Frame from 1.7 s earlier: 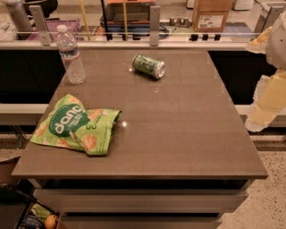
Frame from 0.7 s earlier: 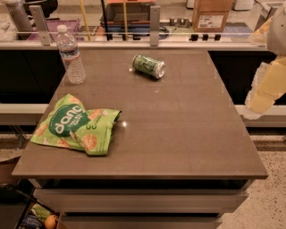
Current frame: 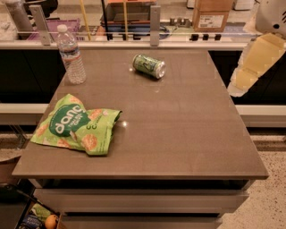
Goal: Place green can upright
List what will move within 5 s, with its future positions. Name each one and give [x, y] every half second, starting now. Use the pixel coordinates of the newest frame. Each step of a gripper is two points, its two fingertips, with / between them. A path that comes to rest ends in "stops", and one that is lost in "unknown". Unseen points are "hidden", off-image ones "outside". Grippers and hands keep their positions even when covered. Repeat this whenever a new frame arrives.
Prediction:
robot gripper: [234, 93]/[245, 29] [219, 80]/[238, 26] [207, 71]/[227, 24] [194, 67]/[212, 24] [183, 63]/[201, 24] [175, 60]/[193, 24] [168, 59]/[186, 25] [162, 60]/[180, 28] [158, 60]/[176, 29] [151, 60]/[168, 31] [145, 63]/[162, 35]

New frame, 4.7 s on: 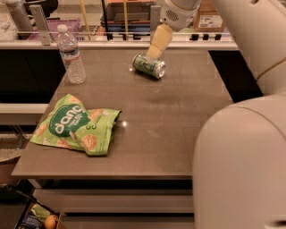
robot gripper: [149, 60]/[166, 31] [143, 64]/[161, 37] [137, 68]/[156, 42] [133, 71]/[153, 47] [132, 72]/[156, 49] [131, 74]/[157, 52] [133, 74]/[154, 56] [136, 73]/[150, 59] [136, 72]/[149, 59] [136, 71]/[148, 59] [138, 68]/[150, 56]

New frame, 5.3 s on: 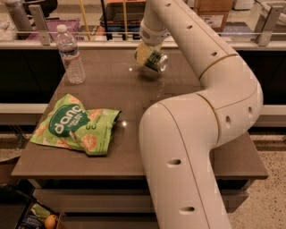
green can: [151, 59] [155, 52] [156, 44] [157, 37] [157, 33] [161, 31] [161, 29] [160, 28] [157, 31] [154, 35] [153, 39]
robot gripper: [140, 64]/[153, 51] [143, 56]/[155, 44] [144, 49]/[156, 38] [144, 43]/[155, 32] [144, 39]/[155, 28] [149, 37]/[158, 25] [150, 34]/[159, 23] [149, 34]/[157, 22] [146, 37]/[154, 25] [143, 40]/[151, 28] [142, 44]/[150, 32]

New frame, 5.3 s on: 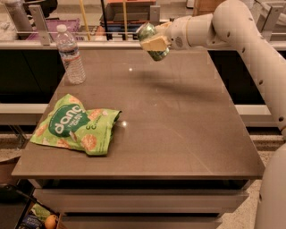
green can: [153, 42] [154, 45] [155, 48] [156, 50] [156, 52] [158, 53] [158, 54] stops
robot gripper: [142, 46]/[150, 34] [143, 49]/[151, 37] [145, 52]/[152, 40] [146, 53]/[153, 41] [147, 55]/[154, 43] [149, 57]/[155, 44] [149, 57]/[155, 45] [149, 58]/[156, 46] stops

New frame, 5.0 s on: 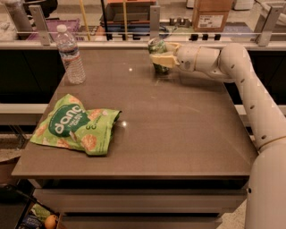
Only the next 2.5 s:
robot gripper: [151, 58]/[158, 46] [151, 58]/[158, 46] [151, 58]/[157, 46] [151, 58]/[157, 46] [150, 64]/[161, 42] [149, 71]/[164, 39]

